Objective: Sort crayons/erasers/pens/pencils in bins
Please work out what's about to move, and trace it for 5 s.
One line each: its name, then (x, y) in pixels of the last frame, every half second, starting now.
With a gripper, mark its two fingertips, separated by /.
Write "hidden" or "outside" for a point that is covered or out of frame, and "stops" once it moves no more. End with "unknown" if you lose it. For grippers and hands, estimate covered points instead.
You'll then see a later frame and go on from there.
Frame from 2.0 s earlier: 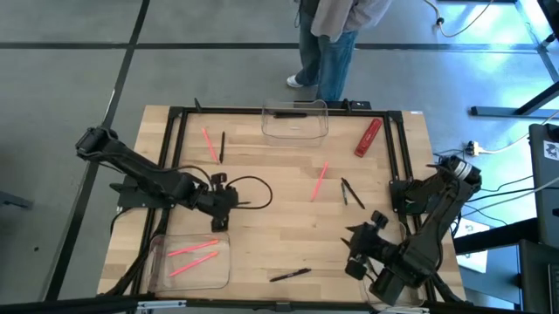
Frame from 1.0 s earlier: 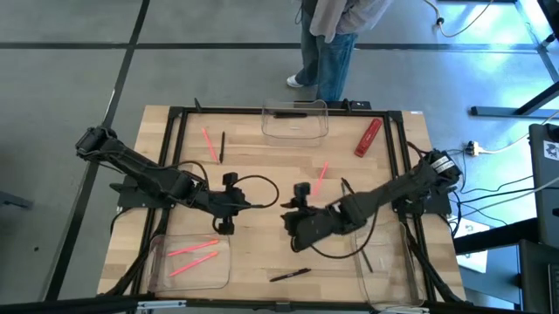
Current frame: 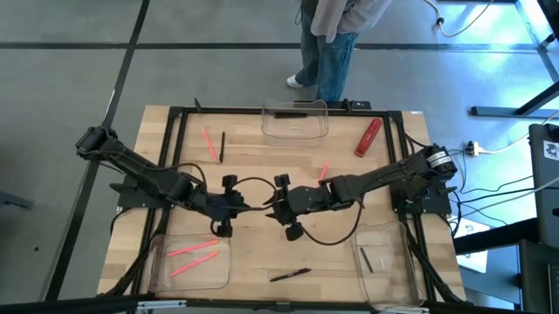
short dark crayon: (251, 208) (251, 208) (252, 208) (252, 208) (252, 208) (253, 208) (259, 209) (283, 219) hidden hidden hidden
robot's left gripper: (249, 209)/(249, 209) (249, 208)/(249, 208) (250, 208)/(250, 208) (250, 208)/(249, 208) (249, 208)/(249, 208) (251, 201)/(251, 207) (248, 210)/(248, 217) (242, 219)/(240, 226) (239, 223)/(238, 230) stops
robot's right gripper: (266, 215)/(263, 204) (262, 213)/(260, 203) (258, 212)/(255, 202) (257, 209)/(256, 204) (257, 209)/(256, 207) (257, 209)/(256, 207) (261, 205)/(261, 203) (287, 219)/(286, 217) (339, 247)/(340, 245) (371, 269)/(372, 267) (388, 267)/(389, 265)

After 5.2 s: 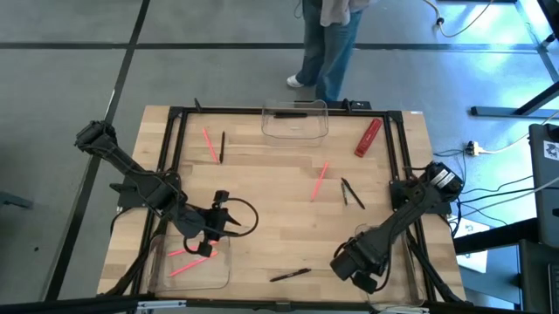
robot's left gripper: (240, 226)/(238, 233) (240, 226)/(238, 233) (240, 226)/(238, 233) (243, 217)/(242, 224) (237, 182)/(239, 187) (220, 156)/(224, 158) stops
robot's right gripper: (383, 269)/(384, 267) (381, 263)/(382, 261) (378, 264)/(381, 259) (373, 260)/(376, 254) (334, 230)/(337, 224) (320, 220)/(321, 213) (304, 201)/(304, 194) (300, 192)/(300, 185) stops

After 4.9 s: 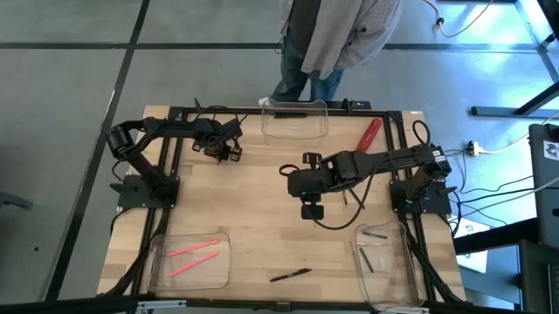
black pen: (222, 147) (222, 147) (223, 148) (227, 148) (237, 146) (250, 143) (265, 124) (278, 116) (286, 118) (286, 122) (286, 123)
robot's left gripper: (219, 155)/(224, 156) (218, 156)/(223, 157) (220, 156)/(222, 157) (222, 157)/(223, 157) (230, 155)/(230, 155) (243, 153)/(243, 154) (260, 131)/(261, 131) (286, 117)/(286, 118) (283, 123)/(283, 124) (280, 126)/(280, 126) (278, 126)/(279, 127)
robot's right gripper: (300, 192)/(300, 185) (300, 192)/(300, 185) (300, 192)/(300, 185) (300, 192)/(300, 185) (301, 186)/(302, 179) (310, 167)/(312, 160) (311, 164)/(313, 157) (311, 164)/(313, 157) (311, 158)/(313, 151) stops

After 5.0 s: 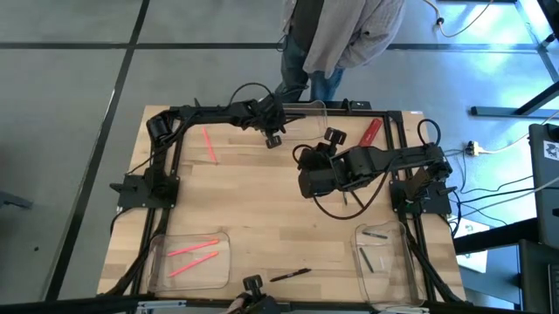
black pen: (291, 275) (291, 275) (291, 275) (291, 275) (291, 275) (291, 275) (291, 275) (291, 275) (290, 275) (289, 273) (283, 265)
robot's left gripper: (278, 126)/(279, 127) (278, 124)/(280, 128) (272, 123)/(273, 128) (243, 143)/(245, 148) (224, 158)/(225, 163) (231, 166)/(231, 172) (239, 181)/(238, 187) (243, 181)/(242, 188) (243, 181)/(242, 188) (243, 182)/(242, 188) (241, 187)/(240, 194)
robot's right gripper: (310, 156)/(313, 149) (310, 156)/(313, 149) (310, 161)/(313, 154) (308, 163)/(310, 156) (294, 233)/(292, 226) (303, 273)/(300, 267) (307, 277)/(304, 271) (305, 275)/(302, 269) (307, 270)/(305, 264) (306, 267)/(305, 264) (300, 265)/(300, 262)

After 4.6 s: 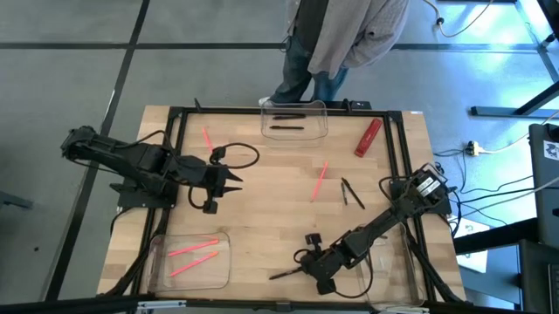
black pen: (289, 272) (282, 263) (277, 241) (272, 204) (277, 155) (286, 128) (289, 123) (289, 124) (290, 125) (296, 128) (296, 135)
robot's left gripper: (242, 182)/(242, 189) (241, 188)/(240, 195) (239, 193)/(237, 199) (237, 192)/(236, 199) (238, 188)/(237, 195) (240, 164)/(241, 170) (240, 160)/(241, 166) (240, 160)/(241, 166) (240, 161)/(241, 167) (240, 161)/(241, 167) (233, 158)/(235, 163)
robot's right gripper: (306, 267)/(305, 264) (298, 263)/(298, 261) (291, 249)/(291, 247) (286, 213)/(286, 210) (290, 161)/(291, 158) (301, 132)/(301, 129) (303, 131)/(304, 128) (305, 130)/(306, 128) (305, 132)/(306, 129) (304, 133)/(306, 127) (302, 128)/(305, 121)

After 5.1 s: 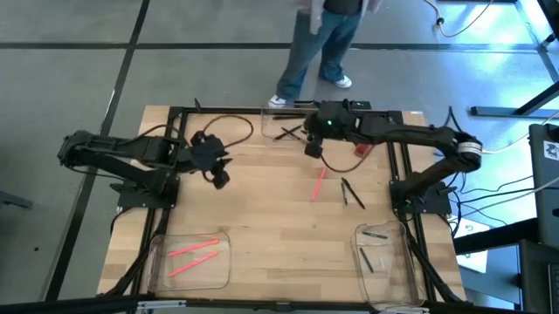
robot's left gripper: (230, 155)/(232, 160) (209, 143)/(214, 146) (203, 138)/(208, 139) (198, 139)/(203, 139) (194, 152)/(199, 152) (206, 150)/(211, 149) (209, 153)/(214, 152) (210, 153)/(215, 151) (206, 159)/(210, 158) (203, 162)/(208, 162) (204, 161)/(206, 161)
robot's right gripper: (301, 131)/(304, 123) (303, 169)/(304, 160) (308, 199)/(307, 190) (316, 201)/(316, 192) stops

